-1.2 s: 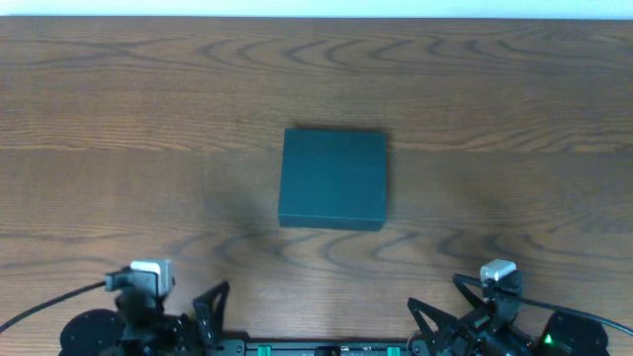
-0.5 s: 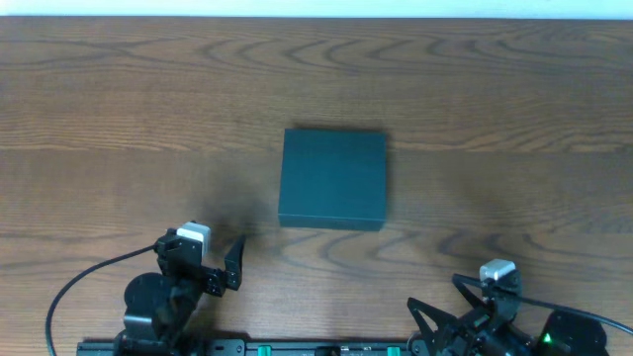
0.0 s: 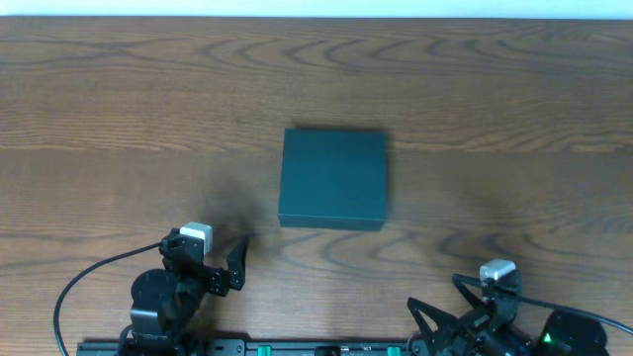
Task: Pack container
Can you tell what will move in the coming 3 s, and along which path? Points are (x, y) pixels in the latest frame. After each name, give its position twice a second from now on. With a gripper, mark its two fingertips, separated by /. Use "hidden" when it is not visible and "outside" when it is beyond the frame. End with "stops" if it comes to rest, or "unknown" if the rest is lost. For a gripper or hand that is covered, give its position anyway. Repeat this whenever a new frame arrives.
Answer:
robot's right gripper: (412, 300)/(452, 279) (412, 300)/(452, 279) (433, 253)/(486, 240) (418, 258)/(464, 248) stops

